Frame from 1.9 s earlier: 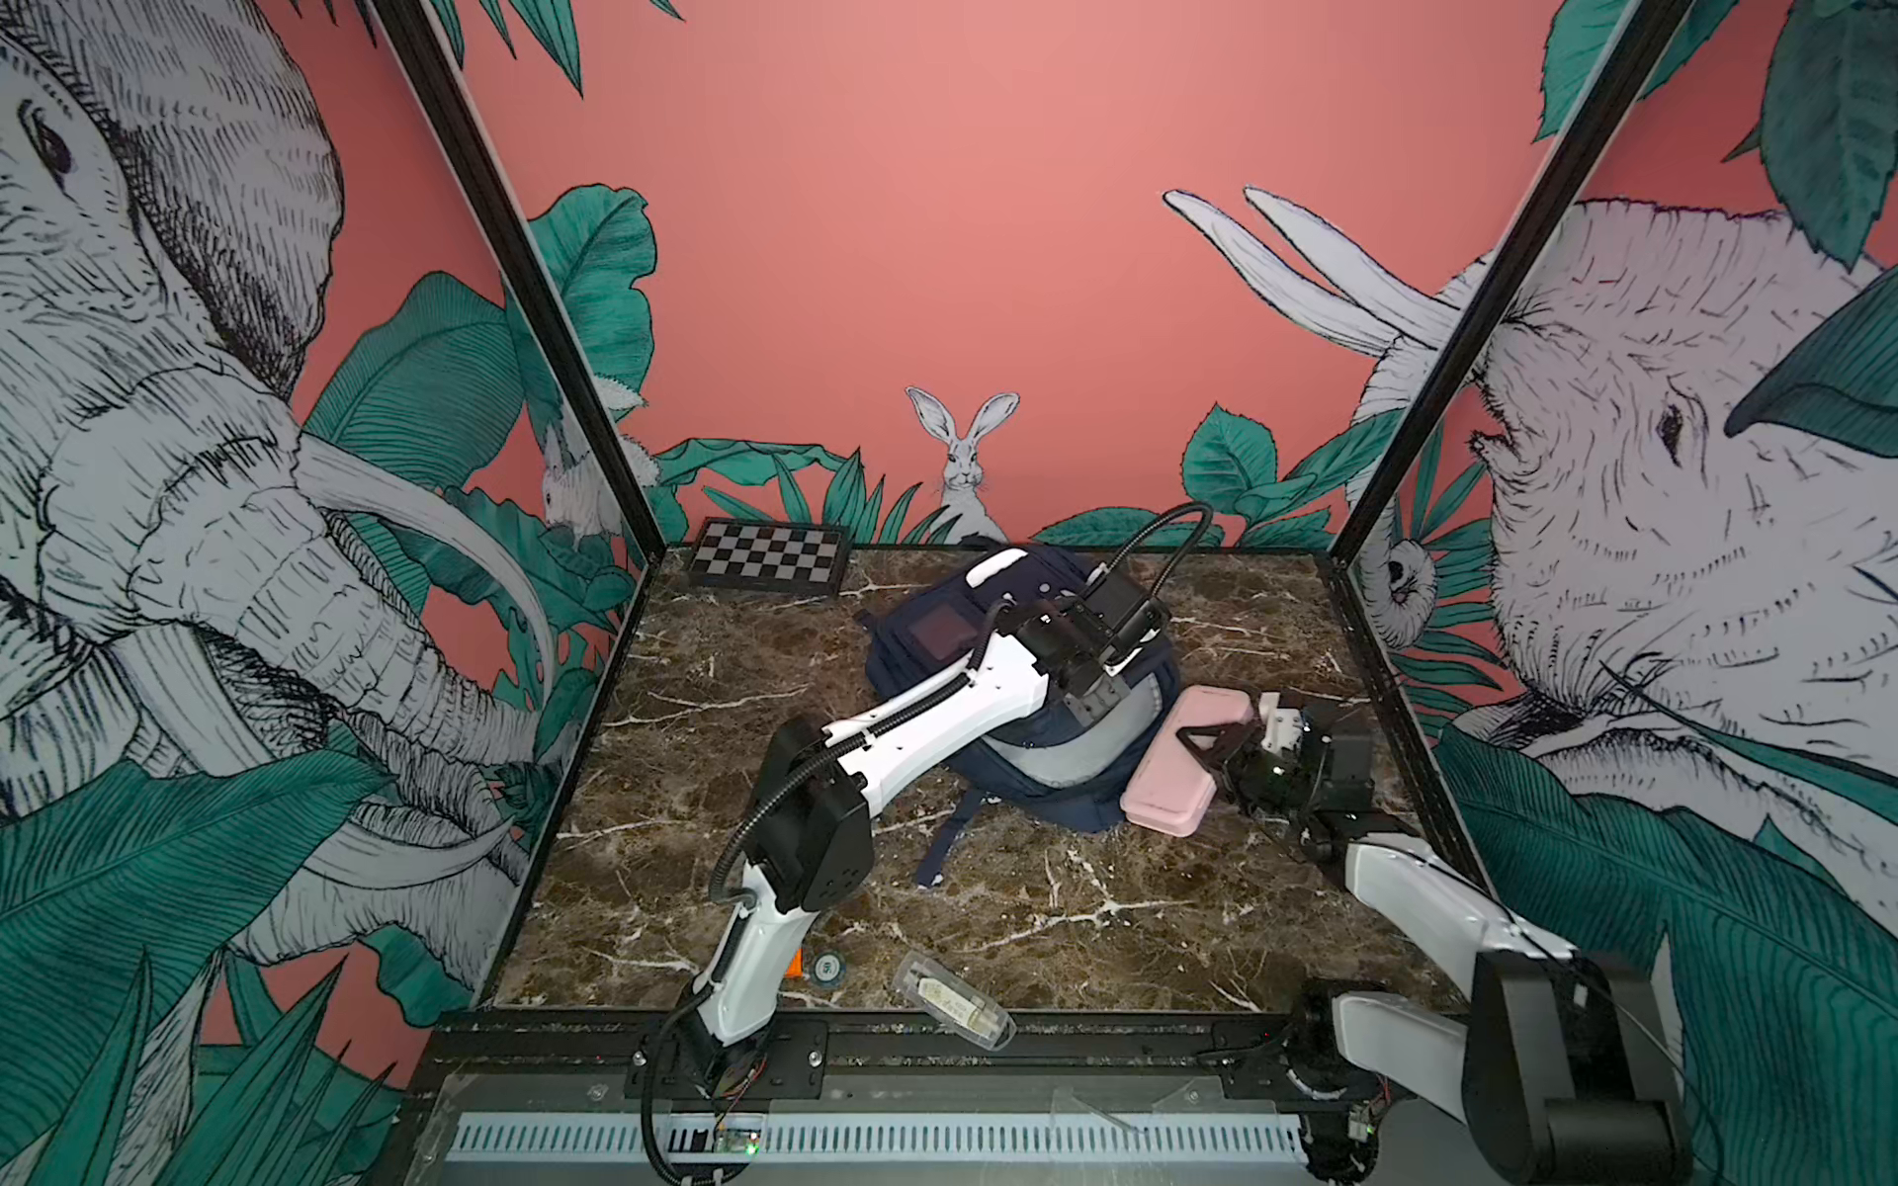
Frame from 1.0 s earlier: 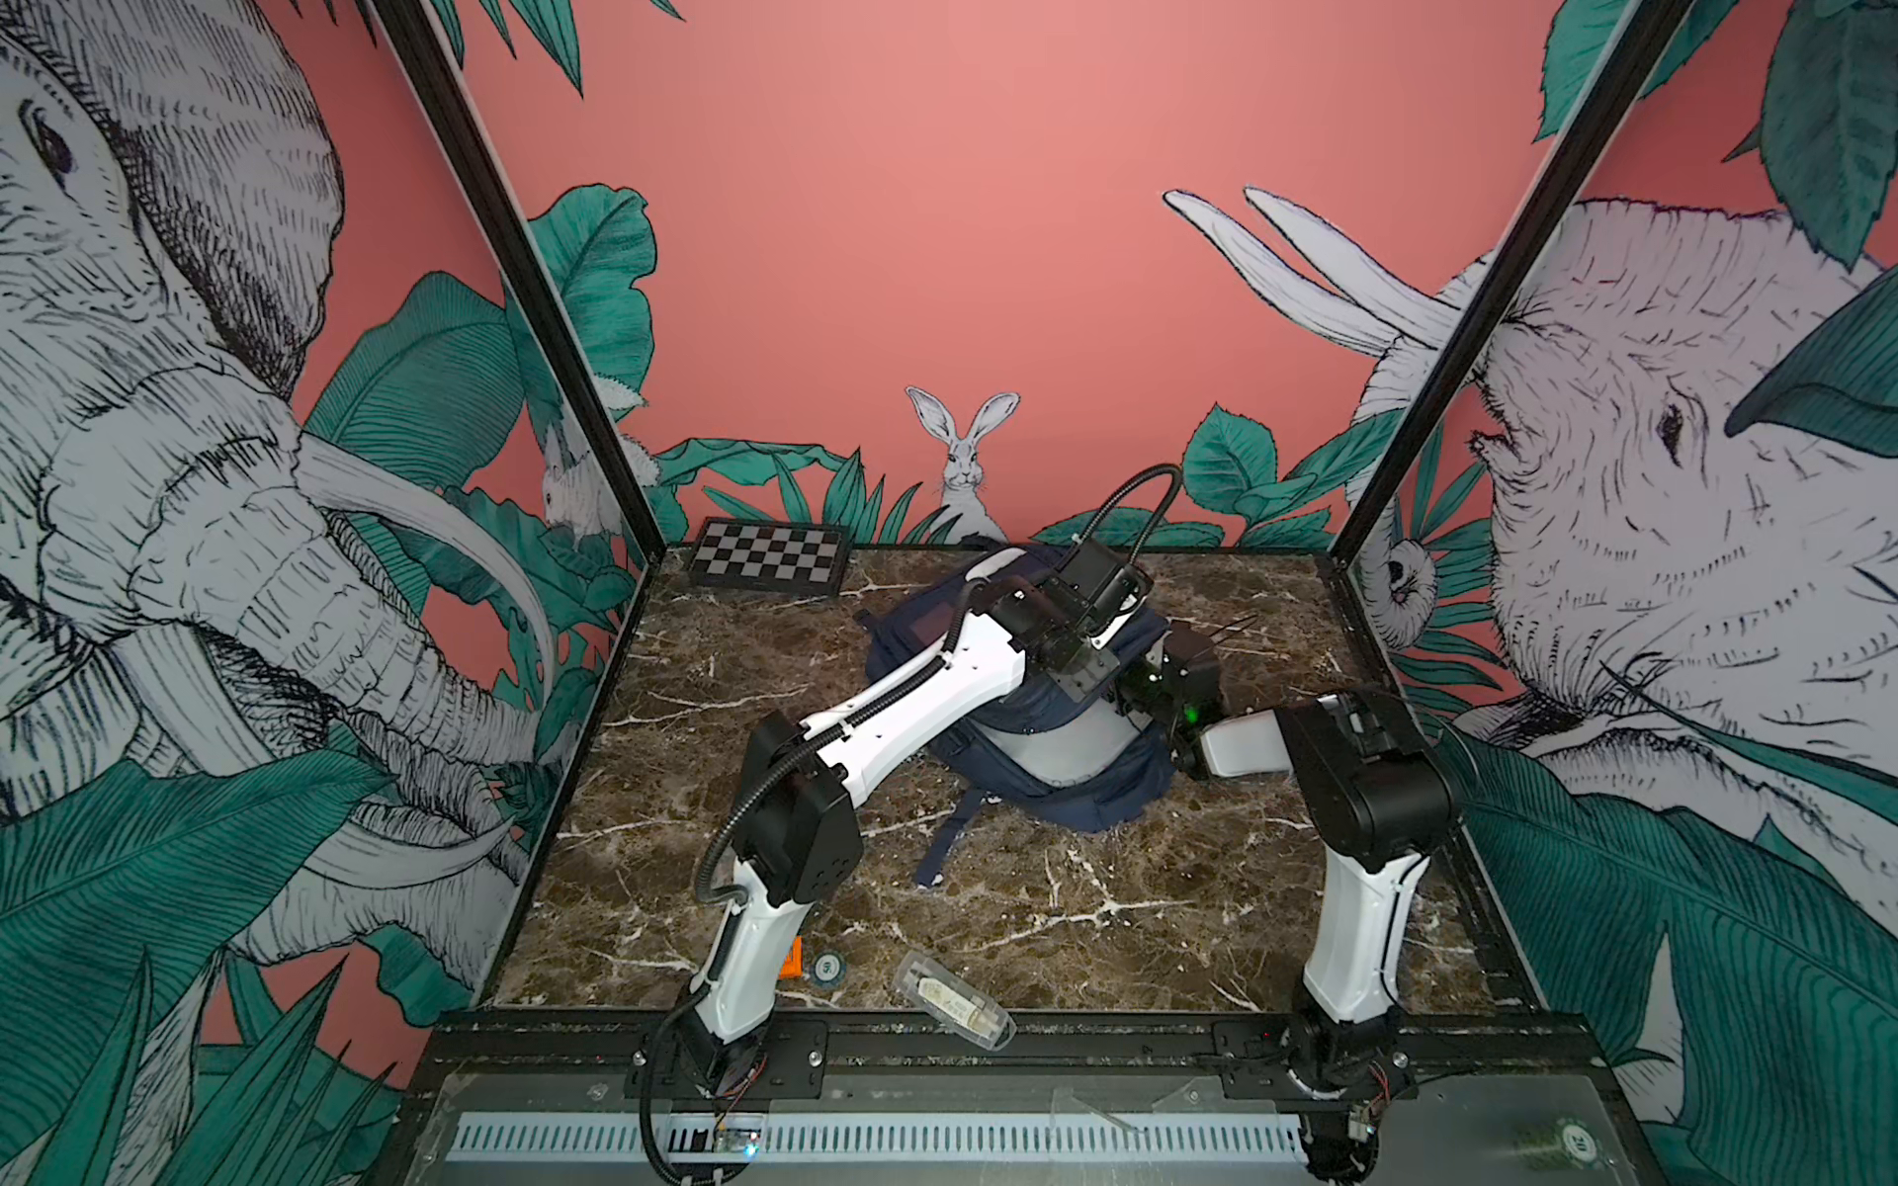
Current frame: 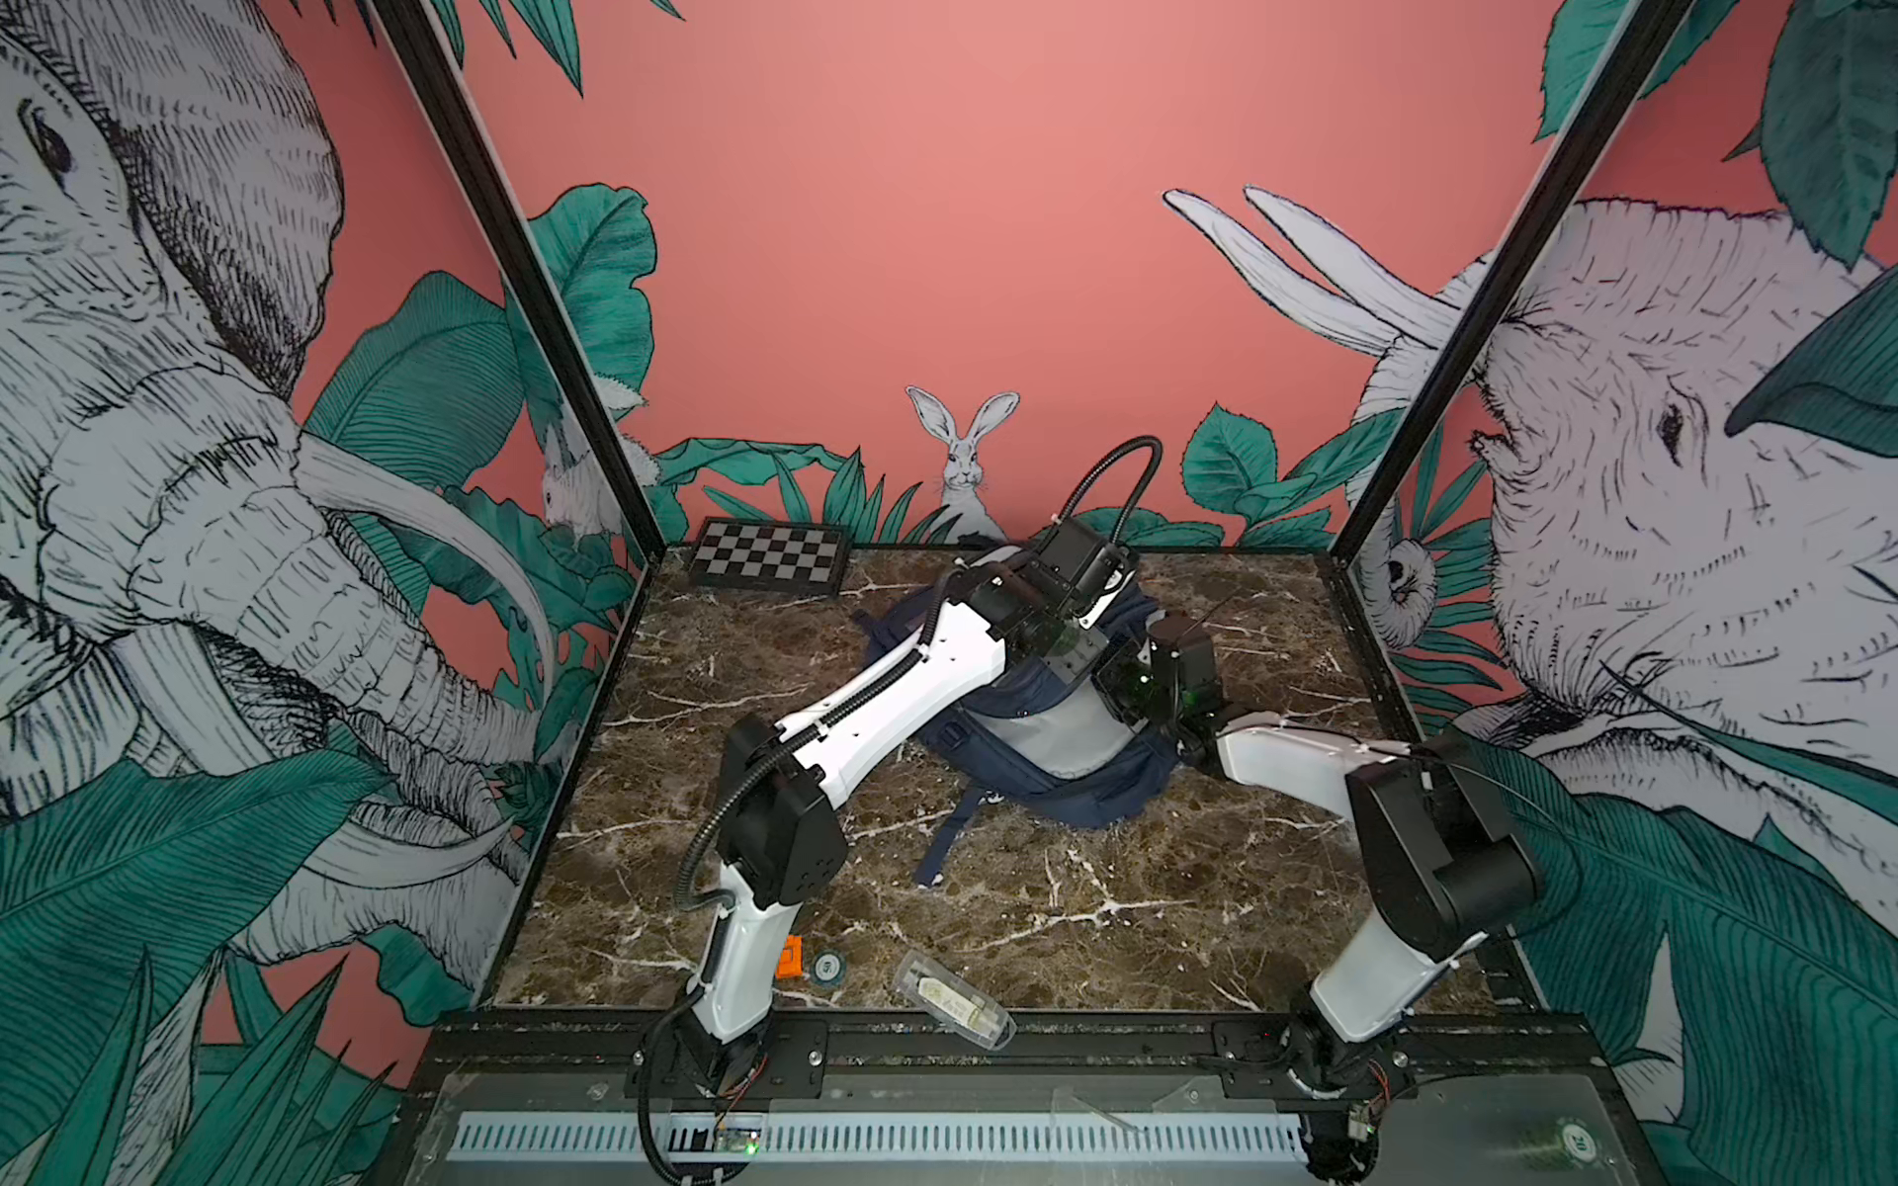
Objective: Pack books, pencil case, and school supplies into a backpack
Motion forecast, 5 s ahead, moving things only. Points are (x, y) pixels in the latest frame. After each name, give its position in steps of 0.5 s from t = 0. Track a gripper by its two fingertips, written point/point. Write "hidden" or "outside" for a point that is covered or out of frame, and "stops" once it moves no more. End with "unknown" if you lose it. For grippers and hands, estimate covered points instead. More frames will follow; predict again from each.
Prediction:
left gripper: (1056, 673)/(1068, 667) (1056, 678)/(1068, 672) (1018, 691)/(1028, 680) (966, 707)/(975, 691) (915, 723)/(921, 701) (899, 730)/(903, 709) (892, 735)/(894, 717) (897, 751)/(897, 737) (940, 804)/(940, 789) stops
right gripper: (1094, 670)/(1100, 700) (1087, 678)/(1093, 702) (1083, 692)/(1088, 716) (1080, 711)/(1084, 734) (1077, 729)/(1080, 752) (1079, 731)/(1082, 753) (1083, 728)/(1086, 750) (1084, 726)/(1087, 747) (1069, 731)/(1073, 752) (1032, 761)/(1041, 784) (1019, 762)/(1030, 786)

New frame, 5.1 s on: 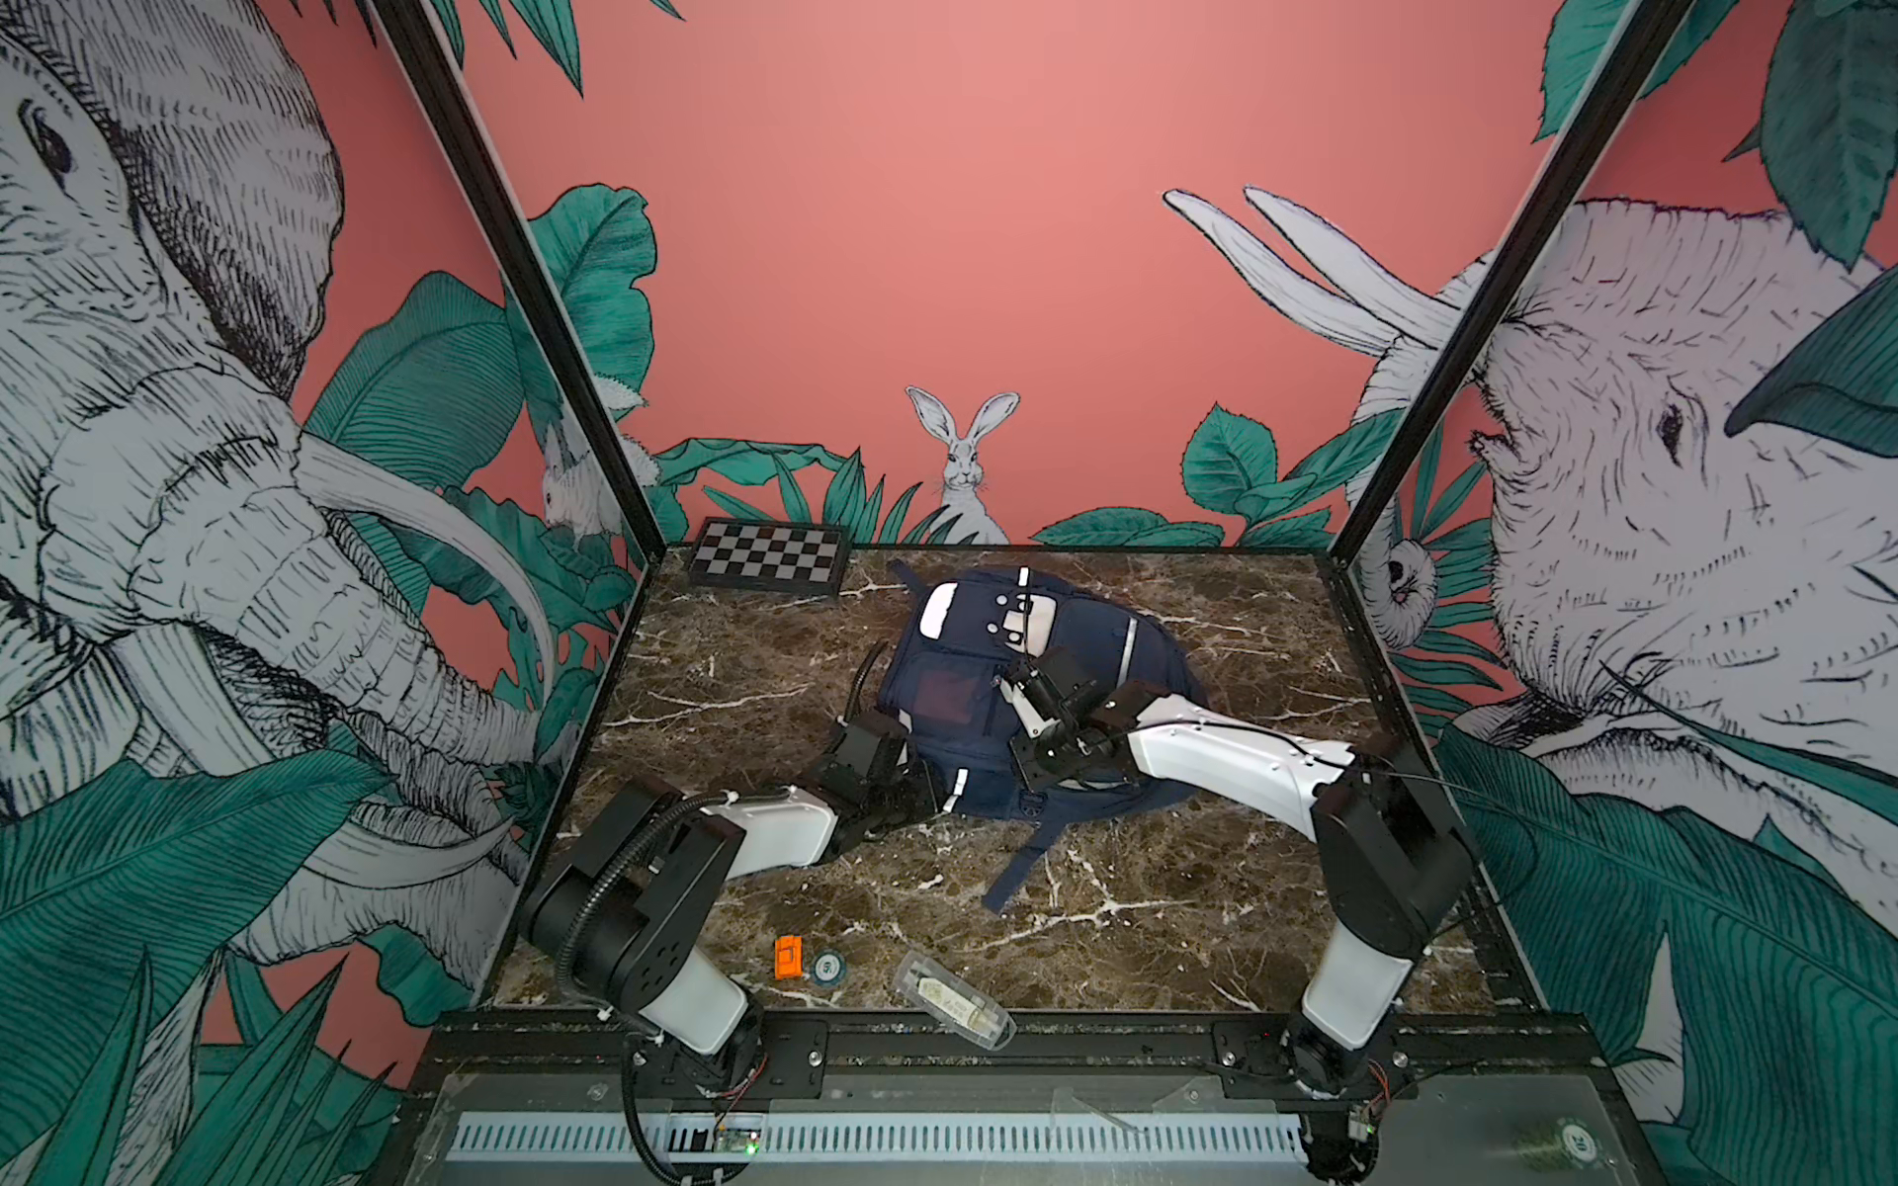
left gripper: (940, 804)/(940, 789) (943, 804)/(943, 789) (947, 801)/(947, 787) (938, 797)/(938, 782) (910, 784)/(908, 769) (905, 745)/(903, 730) (903, 707)/(902, 693) (961, 726)/(959, 710) (1016, 761)/(1016, 743) (985, 760)/(985, 742) (945, 741)/(945, 723)
right gripper: (1017, 762)/(1029, 786) (1020, 762)/(1032, 786) (1048, 770)/(1057, 794) (1100, 783)/(1103, 805) (1154, 785)/(1154, 804) (1170, 786)/(1170, 804) (1135, 794)/(1135, 812) (1100, 795)/(1100, 814) (1084, 793)/(1084, 814) (1096, 791)/(1096, 812) (1136, 780)/(1136, 801)

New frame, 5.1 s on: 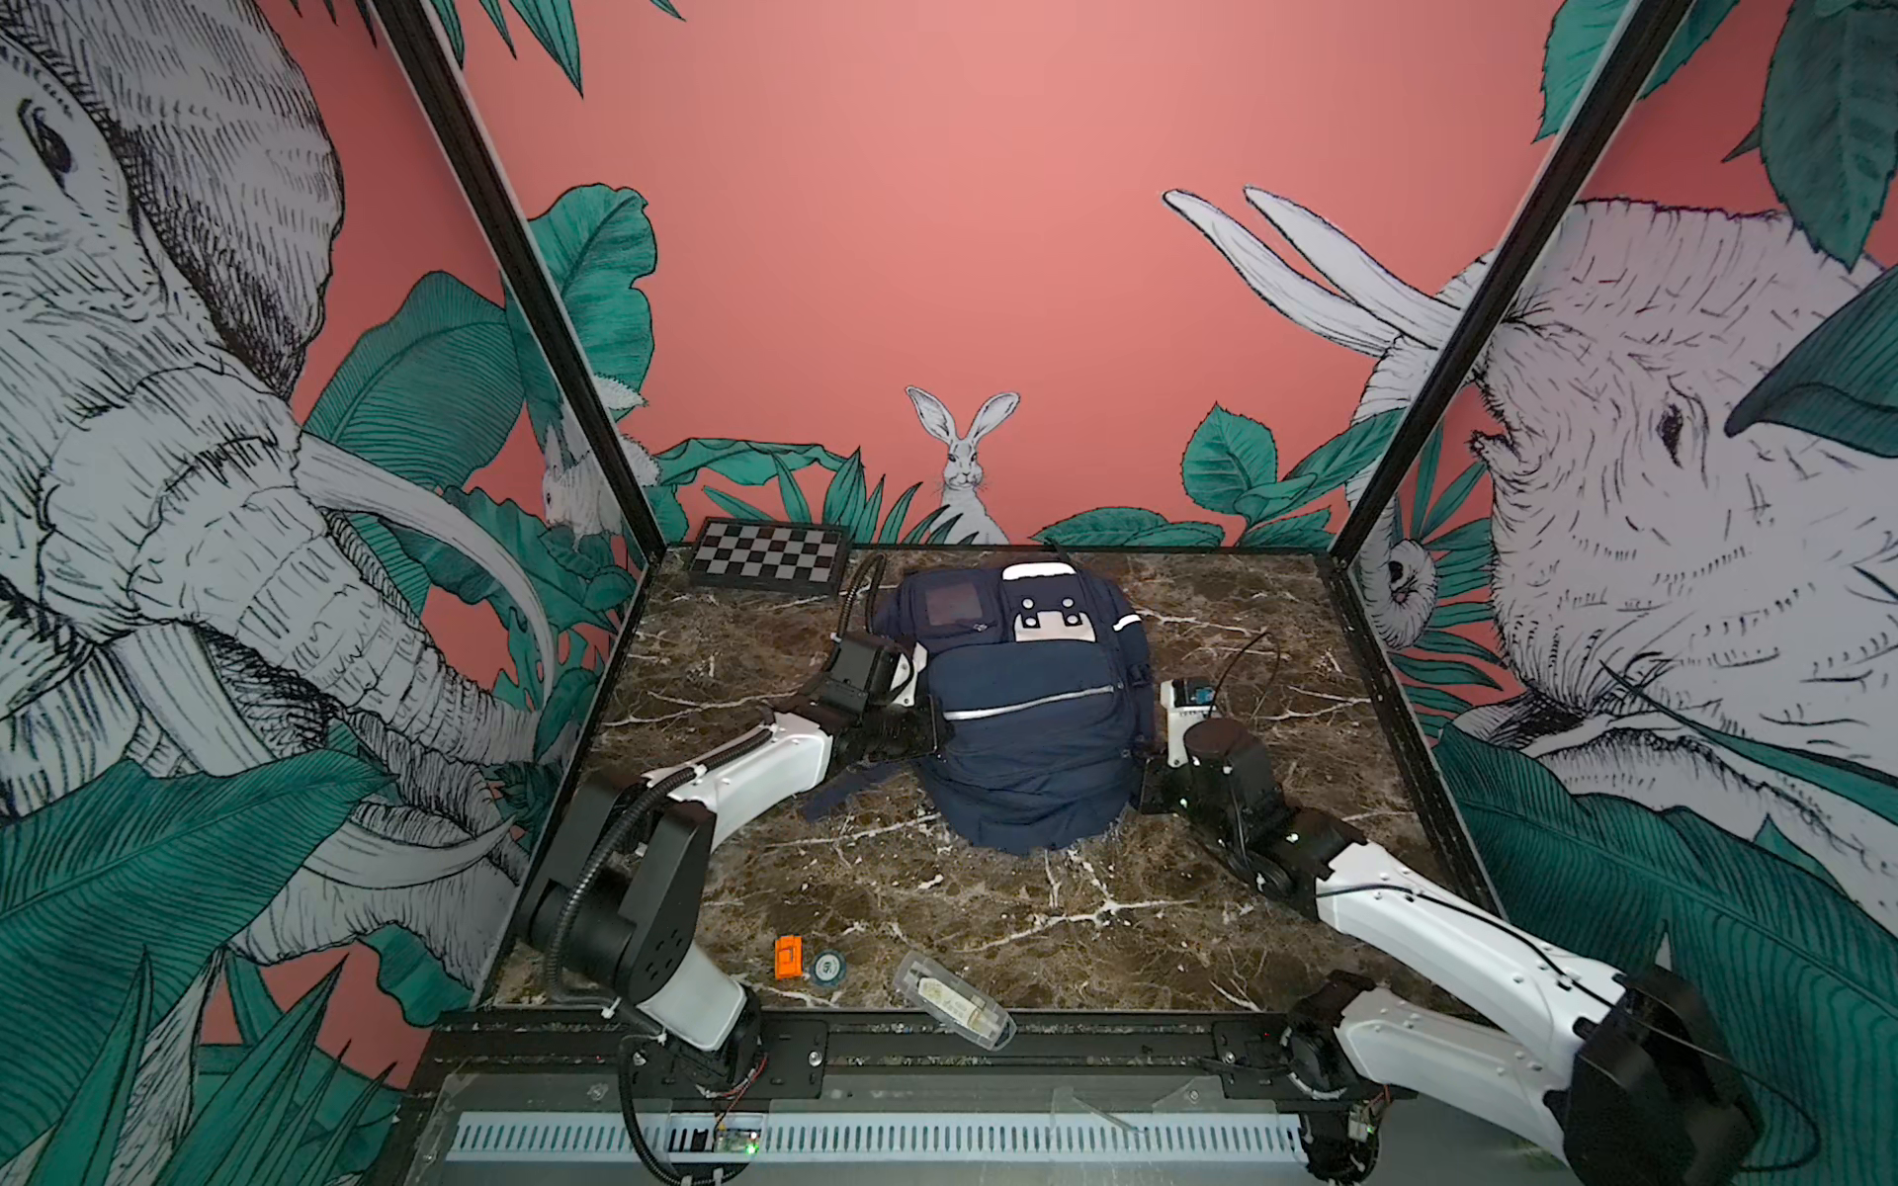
navy blue backpack: (1020, 697) (1008, 649) stops
left gripper: (940, 738)/(940, 720) (916, 673)/(916, 655) (970, 697)/(970, 676) (986, 706)/(986, 687) (995, 712)/(995, 694) (993, 712)/(993, 694) (993, 712)/(993, 694) (961, 719)/(961, 701) (930, 722)/(930, 704) stops
right gripper: (1142, 777)/(1142, 798) (1085, 801)/(1088, 830) (1062, 753)/(1065, 777) (1052, 755)/(1057, 777) (1042, 749)/(1048, 770) (1028, 740)/(1036, 761) (1033, 745)/(1043, 766) (1071, 742)/(1080, 763) (1069, 731)/(1078, 753) (1038, 728)/(1047, 750) (1033, 731)/(1042, 751)

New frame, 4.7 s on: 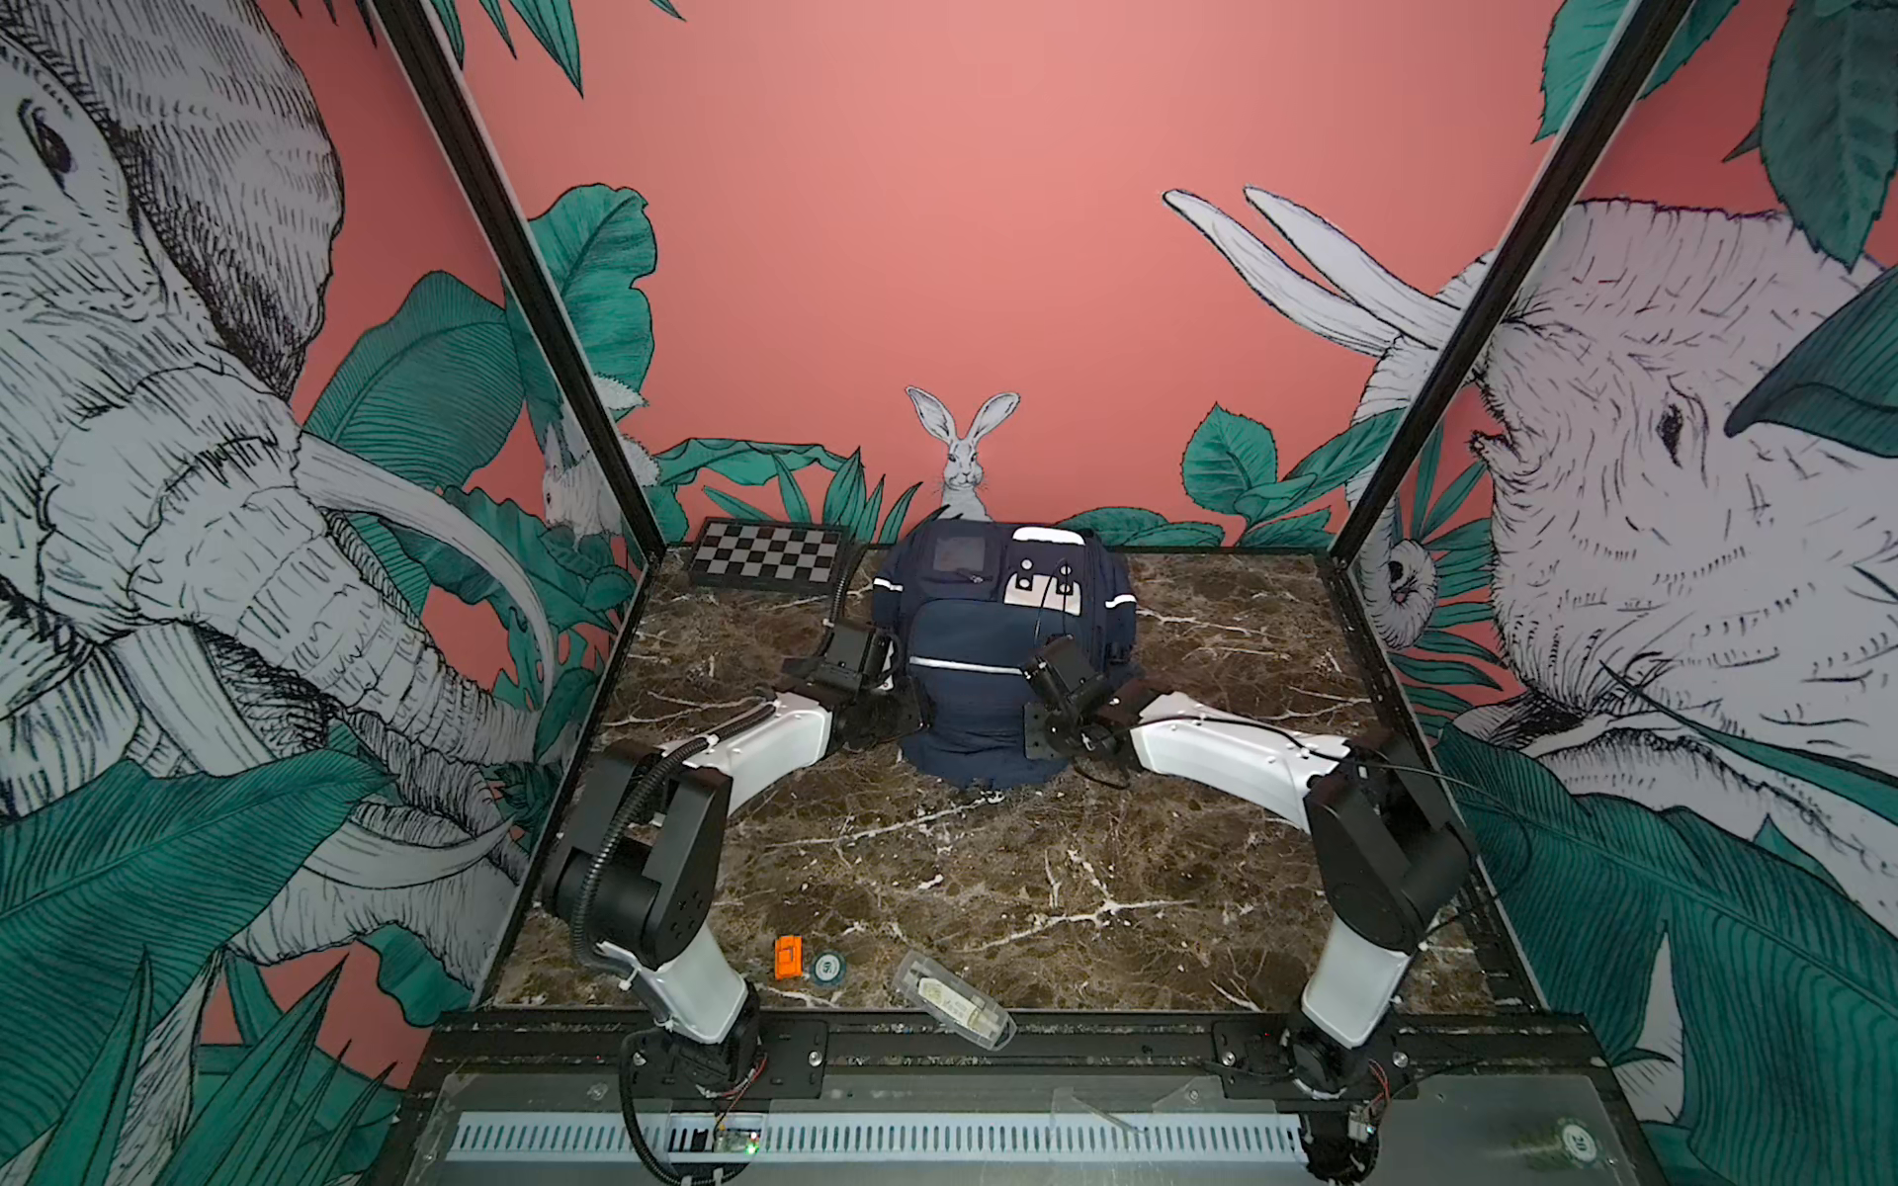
navy blue backpack: (999, 649) (999, 649) (999, 649) (999, 649) (999, 649) (999, 649) (1001, 651) (1012, 661) (1026, 674) stops
left gripper: (925, 720)/(925, 703) (928, 720)/(928, 703) (928, 720)/(928, 703) (928, 720)/(928, 703) (928, 720)/(928, 703) (936, 718)/(936, 698) (969, 711)/(969, 686) (961, 729)/(961, 711) (908, 722)/(908, 703) (940, 758)/(940, 735) (963, 737)/(960, 710)
right gripper: (1029, 732)/(1038, 753) (1035, 729)/(1044, 750) (1041, 735)/(1050, 756) (1040, 738)/(1049, 759) (1037, 738)/(1046, 759) (1036, 739)/(1045, 760) (1045, 745)/(1054, 766) (1076, 751)/(1085, 773) (1081, 771)/(1093, 795) (1057, 786)/(1069, 809) (1050, 789)/(1062, 812)

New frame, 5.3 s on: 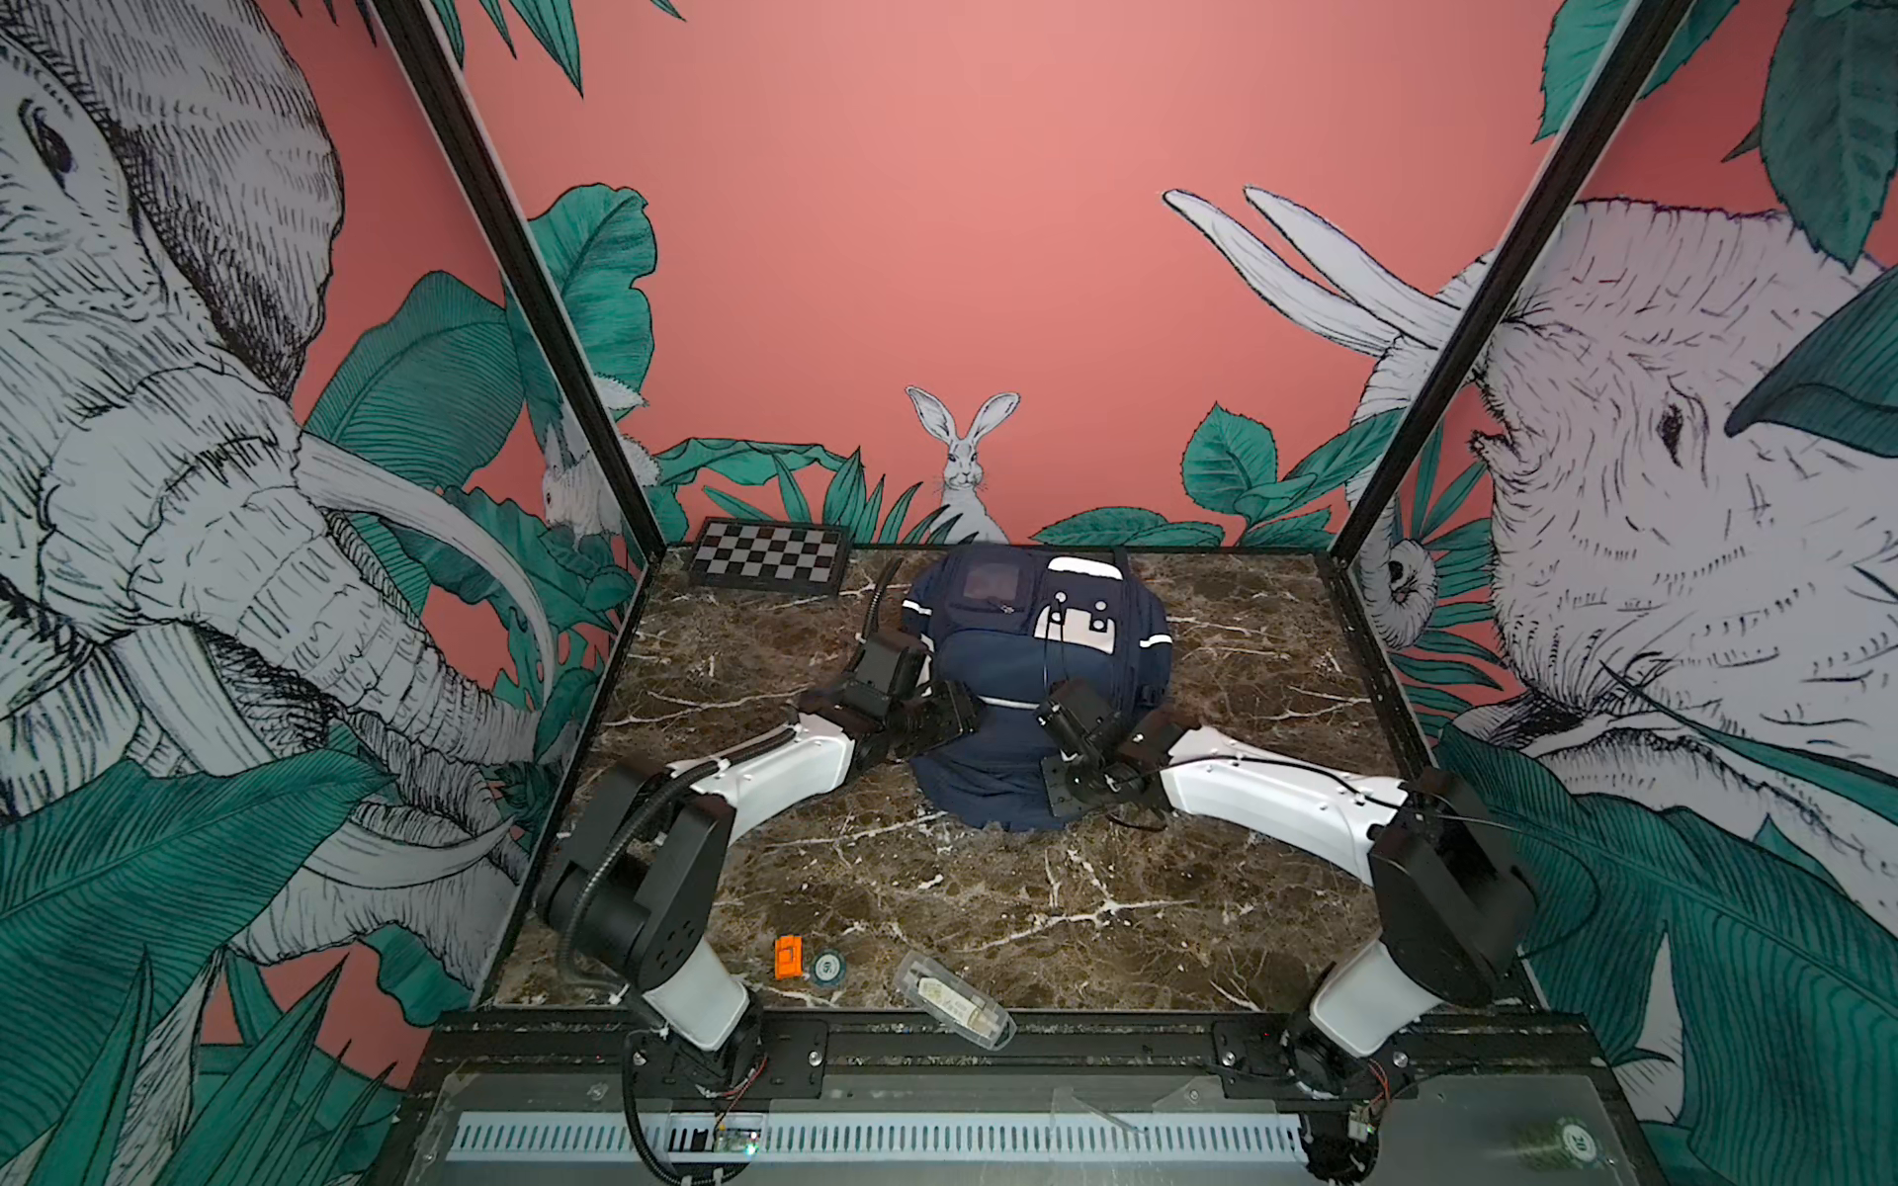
left gripper: (976, 723)/(973, 703) (967, 735)/(964, 718) (973, 741)/(973, 723) (958, 738)/(958, 720) (916, 732)/(916, 715) (925, 738)/(925, 720) (931, 738)/(931, 721) (943, 738)/(943, 724) stops
right gripper: (1047, 789)/(1059, 812) (1047, 786)/(1059, 809) (1044, 780)/(1056, 804) (1041, 780)/(1053, 804) (1071, 768)/(1082, 789) (1094, 715)/(1103, 732) (1109, 669)/(1118, 687) (1143, 656)/(1151, 674) (1132, 662)/(1140, 679) (1121, 667)/(1128, 685) (1112, 670)/(1118, 688)

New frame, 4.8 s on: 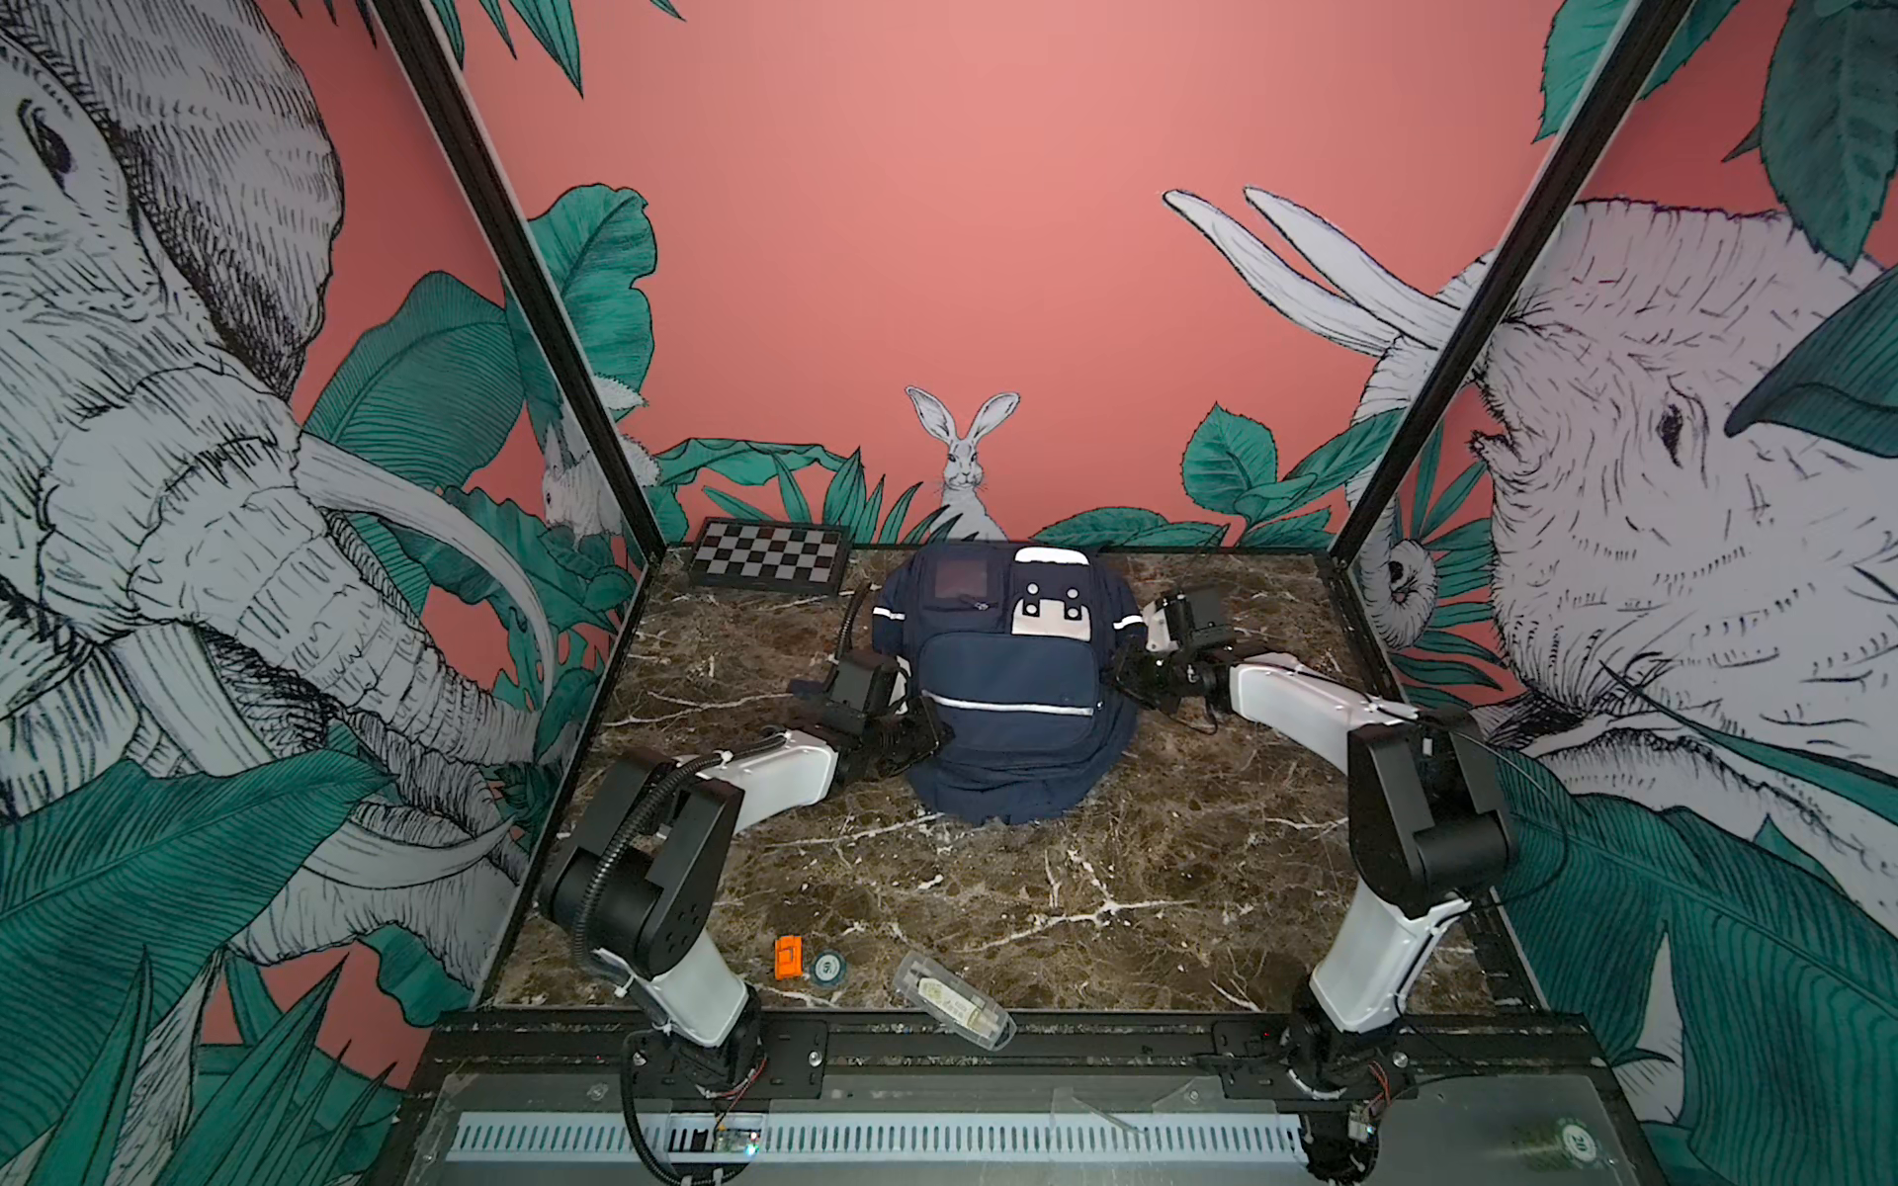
navy blue backpack: (1011, 676) (1011, 676) (1016, 677) (1038, 680) stops
right gripper: (1115, 670)/(1121, 688) (1109, 672)/(1115, 690) (1115, 687)/(1121, 704) (1138, 722)/(1144, 740) (1132, 743)/(1138, 761) (1122, 757)/(1132, 780) (1104, 771)/(1118, 798) (1059, 783)/(1077, 809) stops

